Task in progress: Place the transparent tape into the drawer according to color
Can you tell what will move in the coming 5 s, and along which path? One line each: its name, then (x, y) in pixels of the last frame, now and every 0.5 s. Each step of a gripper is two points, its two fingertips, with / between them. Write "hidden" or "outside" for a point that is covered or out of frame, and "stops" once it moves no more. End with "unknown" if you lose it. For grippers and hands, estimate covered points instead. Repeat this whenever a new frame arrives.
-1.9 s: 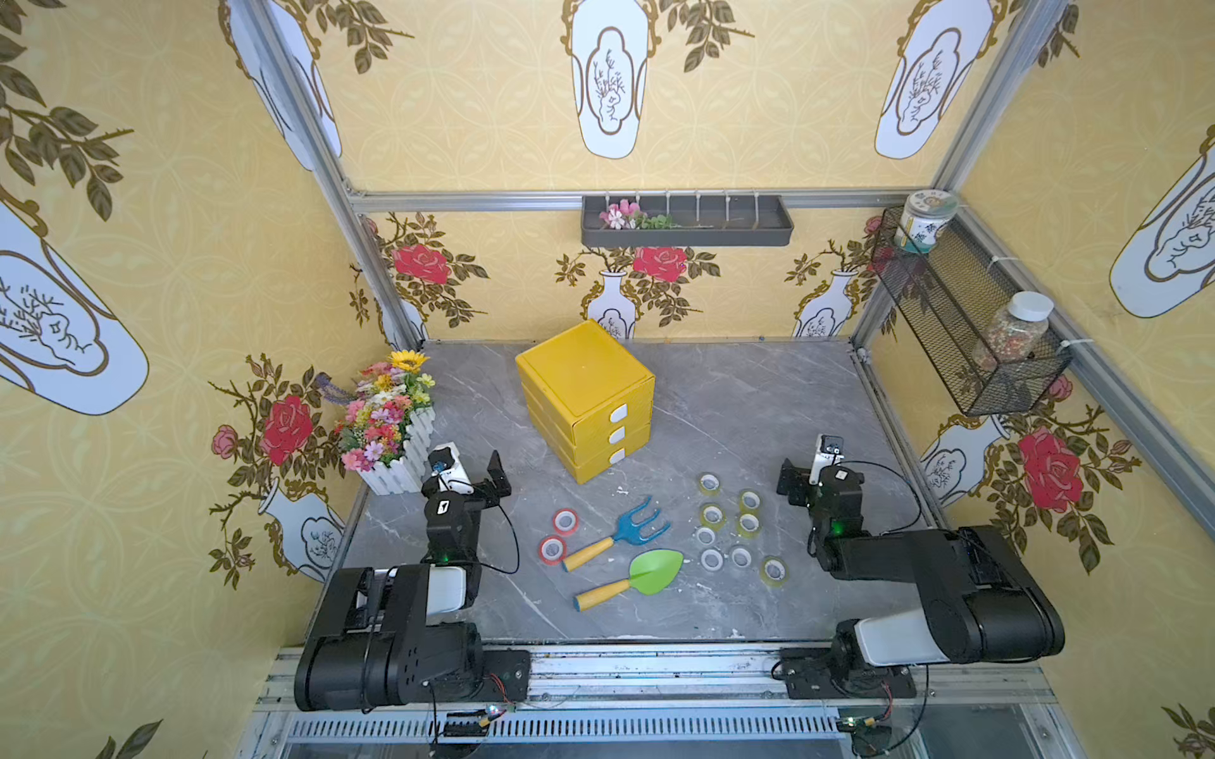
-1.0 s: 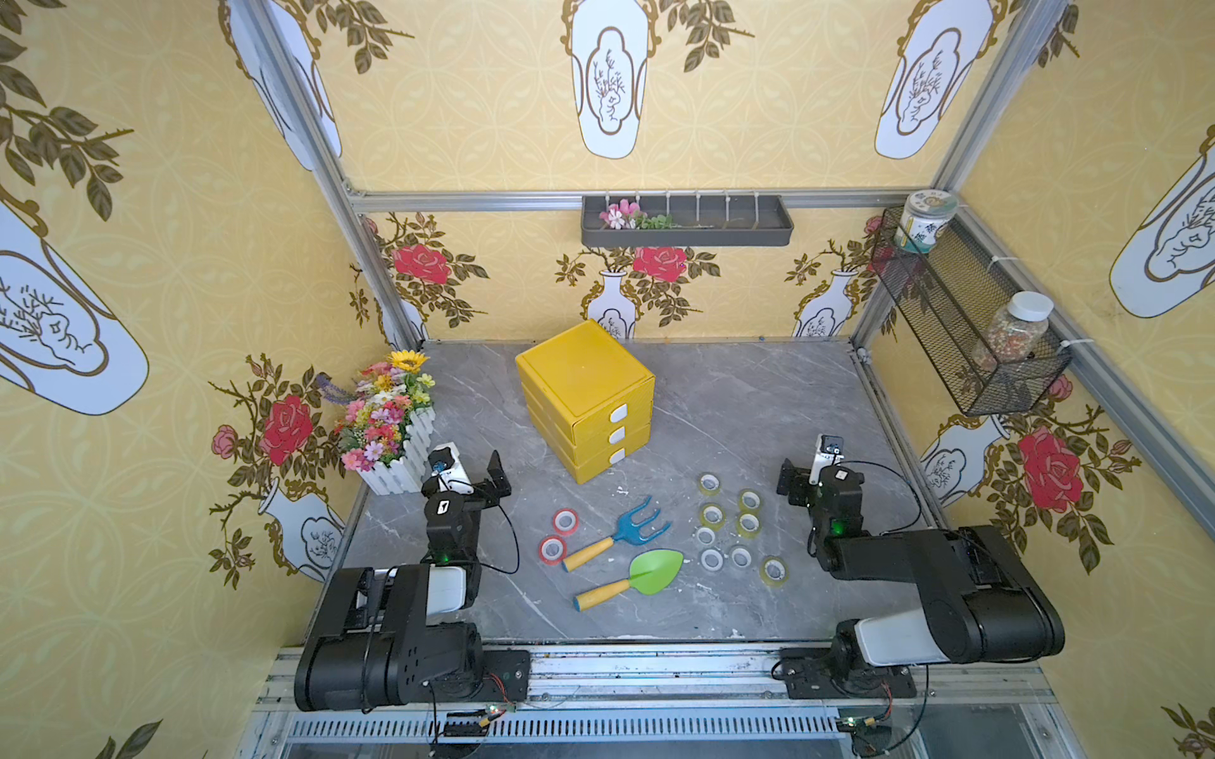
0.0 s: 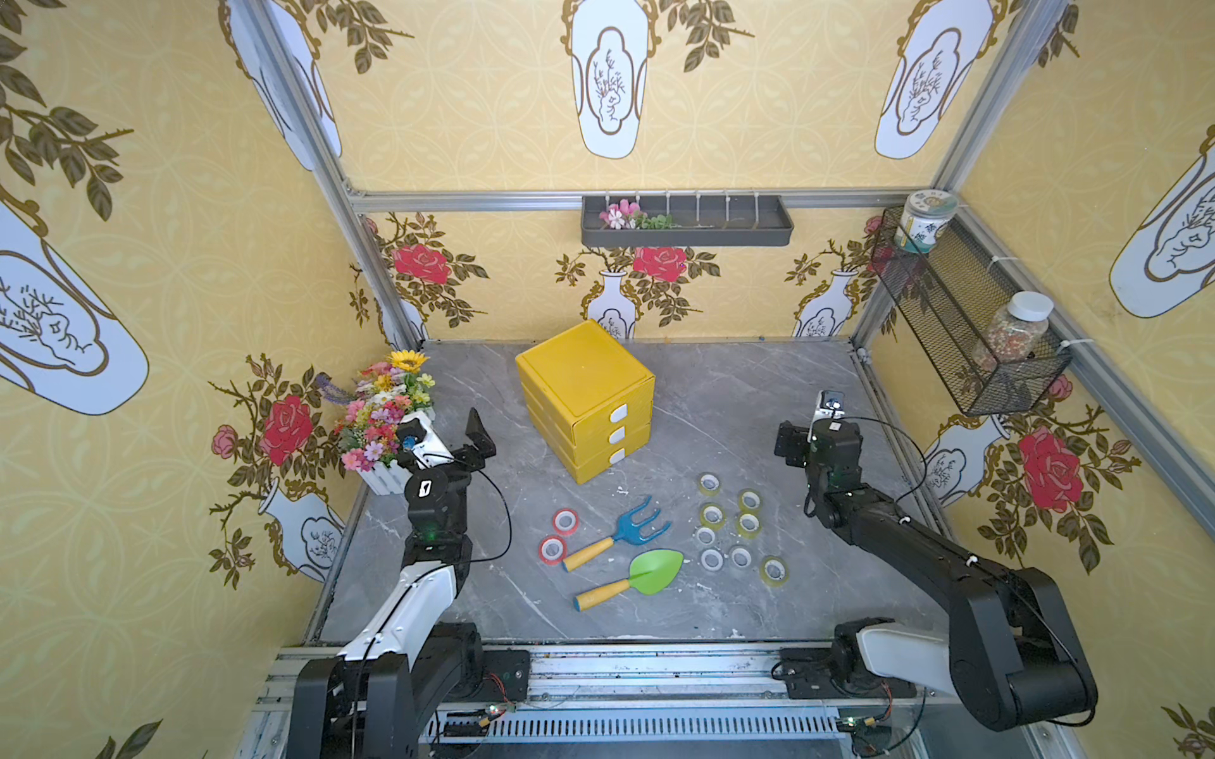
robot's left gripper: (425, 427)/(473, 410) (442, 402)/(465, 372) (524, 381)/(550, 359) (531, 389)/(565, 369) (533, 388)/(569, 371) (527, 405)/(564, 390) (540, 408)/(569, 397) (543, 411)/(568, 401) (546, 409)/(568, 400) stops
robot's right gripper: (788, 423)/(838, 431) (777, 422)/(817, 448) (667, 427)/(702, 450) (637, 399)/(669, 422) (640, 418)/(674, 439) (605, 431)/(637, 450) (603, 424)/(626, 445) (612, 411)/(627, 434) (618, 402)/(629, 423) stops

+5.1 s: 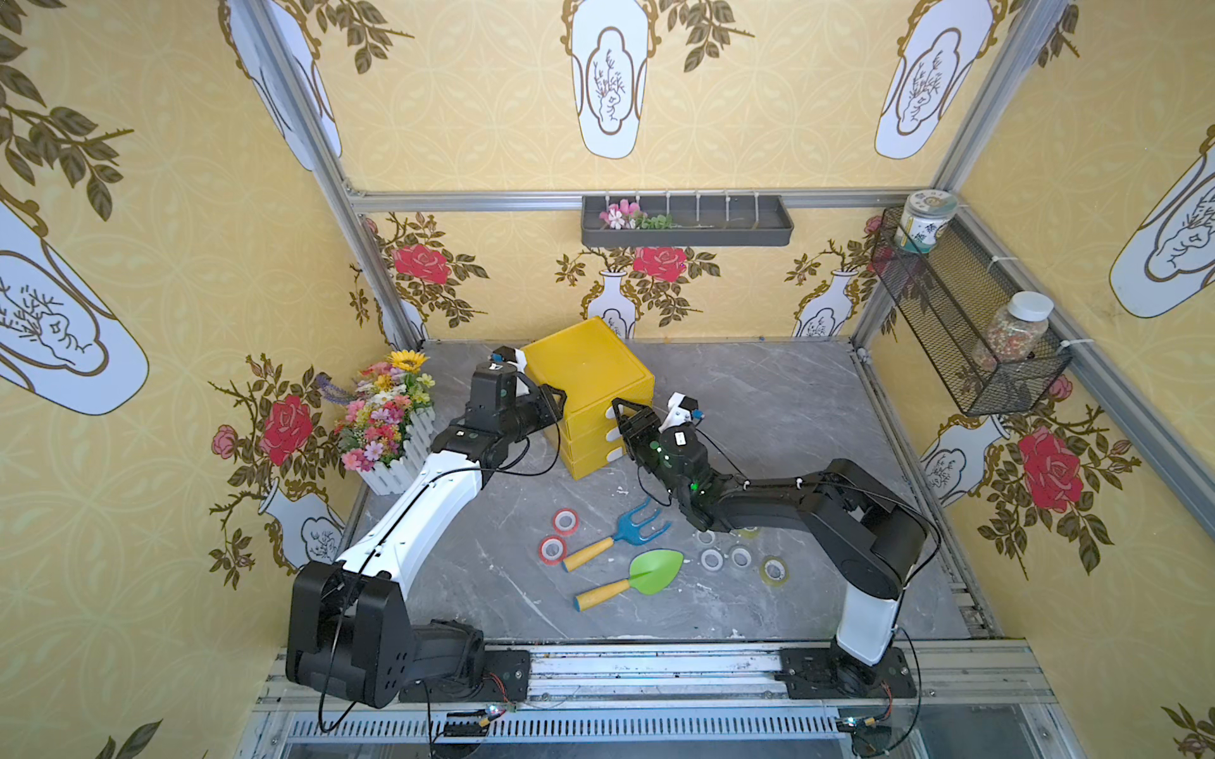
yellow drawer with white handle: (587, 379) (589, 379) (594, 387) (604, 398) (608, 404) (614, 410) (619, 407) (626, 408) (634, 416) stops
robot's left gripper: (551, 403)/(566, 396) (551, 403)/(567, 396) (552, 404)/(570, 397) (554, 405)/(572, 397) (555, 405)/(573, 398) (556, 405)/(575, 398) (563, 409)/(582, 402) (574, 410)/(594, 402) (575, 409)/(596, 401) (559, 416)/(598, 401) (533, 398)/(576, 384)
robot's right gripper: (616, 400)/(622, 416) (616, 402)/(619, 413) (624, 415)/(626, 426) (627, 432)/(630, 443) (629, 443)/(632, 454) (628, 454)/(631, 465) (645, 433)/(649, 445) (656, 429)/(660, 440) (664, 439)/(667, 450) (665, 443)/(674, 466) (694, 454)/(720, 474)

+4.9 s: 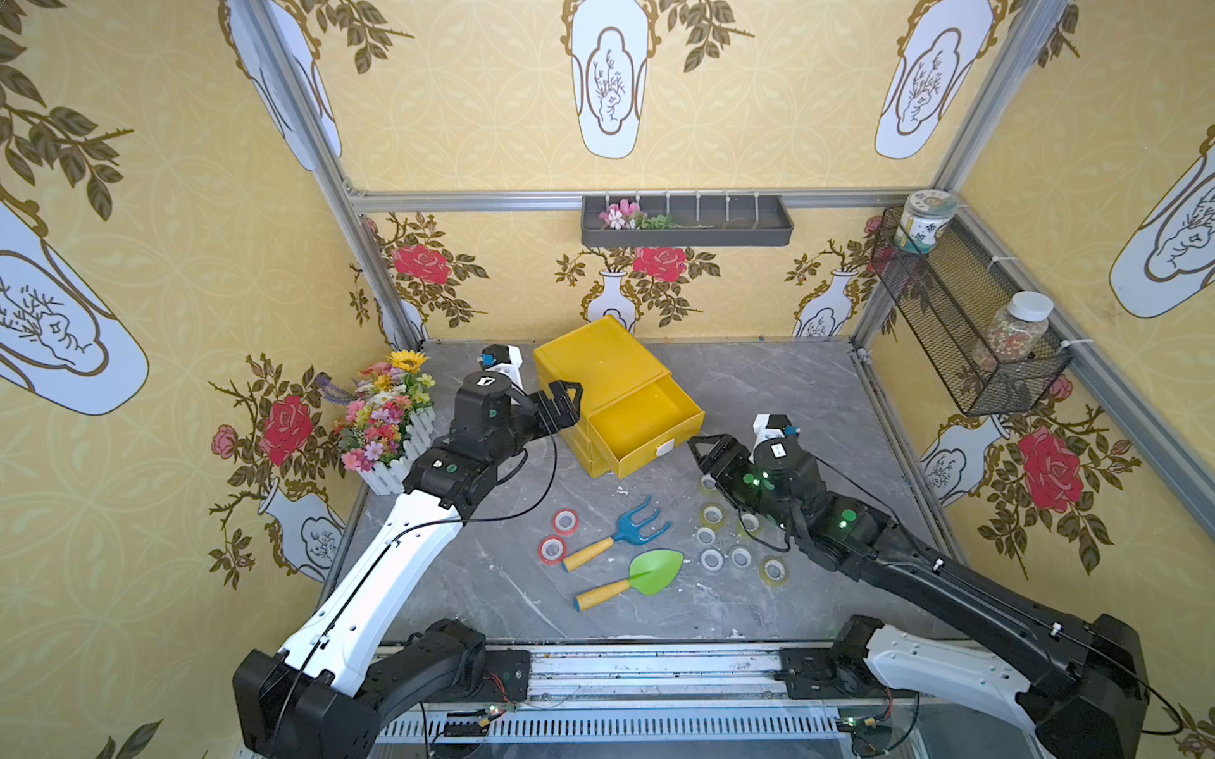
robot's left gripper: (538, 402)/(581, 387) (518, 411)/(564, 397) (516, 421)/(562, 408) stops
robot's right gripper: (691, 442)/(710, 464) (711, 518)/(746, 528) (691, 571)/(721, 567) (697, 575)/(726, 570) (701, 571)/(729, 566) (703, 575)/(729, 569) (693, 562)/(719, 557) stops

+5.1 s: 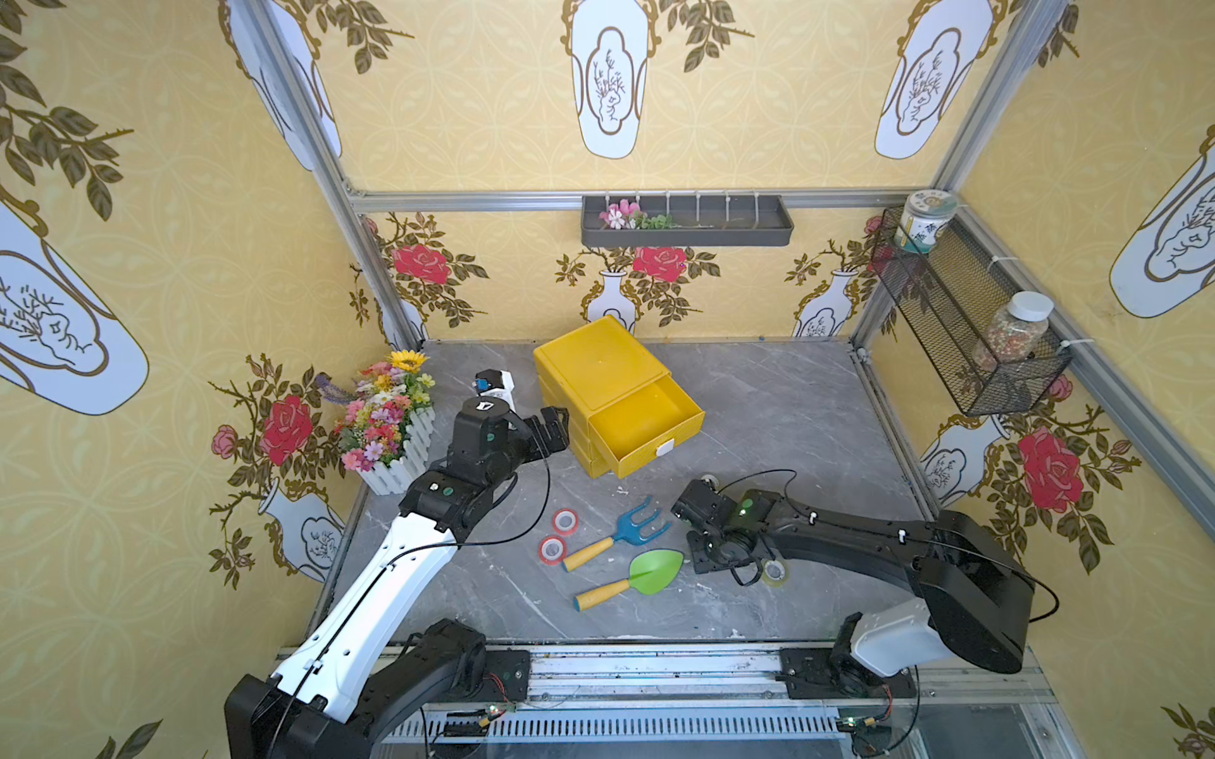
robot's left gripper: (521, 425)/(566, 412) (521, 425)/(567, 412) (522, 426)/(568, 413) (523, 426)/(568, 413) (523, 426)/(568, 413) (524, 426)/(570, 414) (529, 423)/(574, 412) (588, 468)/(631, 468) (669, 509)/(709, 523) (691, 525)/(723, 542) (691, 525)/(719, 541)
robot's right gripper: (696, 559)/(720, 554) (695, 539)/(720, 535) (694, 495)/(720, 492) (643, 416)/(668, 411) (639, 406)/(663, 402) (635, 408)/(673, 401) (664, 419)/(704, 414) (715, 464)/(758, 466) (778, 468)/(822, 485) (797, 471)/(841, 492) (800, 471)/(844, 492)

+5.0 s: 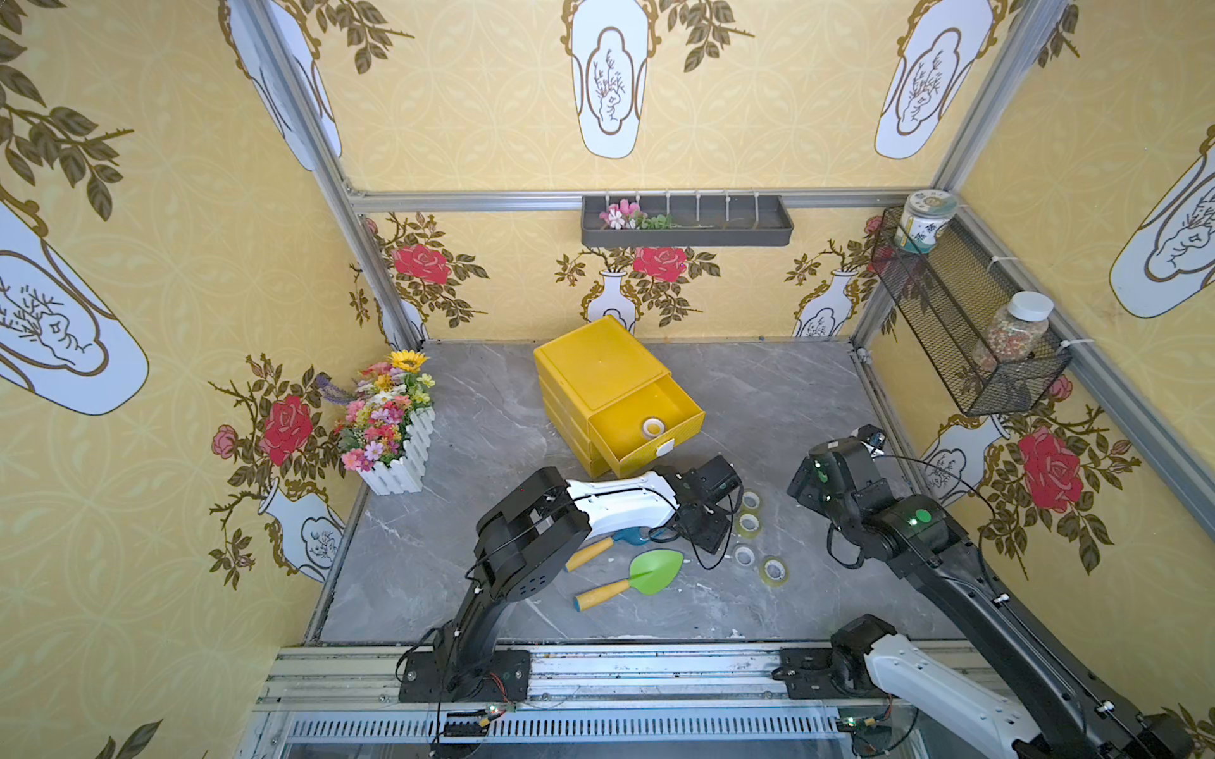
robot's left gripper: (691, 525)/(719, 541) (696, 528)/(717, 543) (694, 534)/(712, 546) (705, 497)/(725, 509) (664, 415)/(687, 421) (610, 423)/(632, 425) (604, 412)/(644, 416) (573, 421)/(625, 423) (565, 427)/(617, 429) stops
robot's right gripper: (800, 471)/(844, 492) (804, 469)/(848, 491) (805, 467)/(849, 489) (805, 465)/(848, 487) (801, 465)/(845, 486) (792, 467)/(834, 487) (759, 479)/(802, 492) (729, 536)/(770, 538) (723, 548)/(762, 550) (721, 547)/(756, 548) (720, 556)/(746, 556)

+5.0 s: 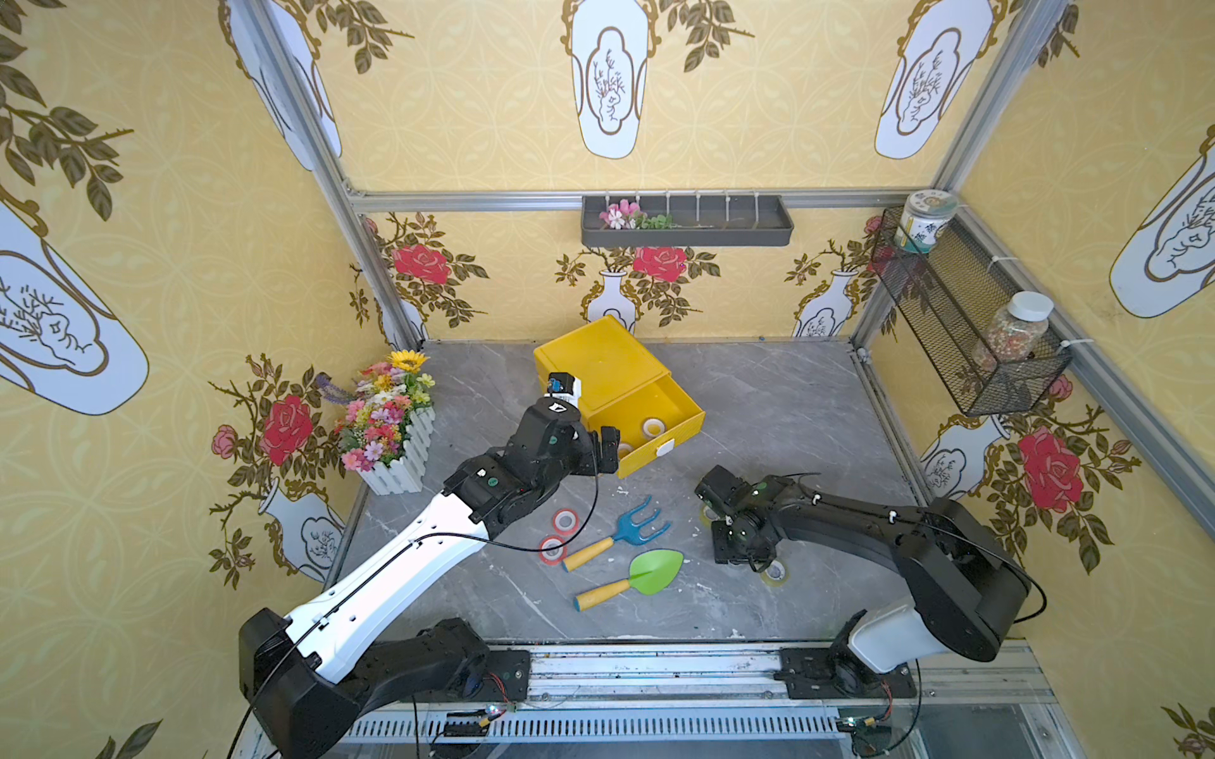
yellow drawer with white handle: (636, 417) (636, 417) (636, 417) (636, 417) (636, 417) (636, 417) (636, 417) (634, 416) (615, 395) (601, 380) (600, 378)
robot's left gripper: (566, 432)/(618, 434) (567, 433)/(618, 435) (567, 433)/(618, 435) (566, 433)/(618, 435) (567, 434)/(618, 436) (557, 427)/(609, 425) (547, 398)/(596, 387) (531, 391)/(577, 376) (534, 392)/(576, 377) (540, 391)/(580, 376) (536, 404)/(580, 388)
robot's right gripper: (720, 556)/(746, 556) (703, 514)/(727, 516) (686, 425)/(711, 424) (642, 400)/(666, 398) (638, 402)/(670, 399) (655, 401)/(691, 398) (678, 436)/(704, 436) (667, 460)/(690, 461) (632, 431)/(654, 431) (611, 419)/(633, 420) (631, 434)/(653, 442)

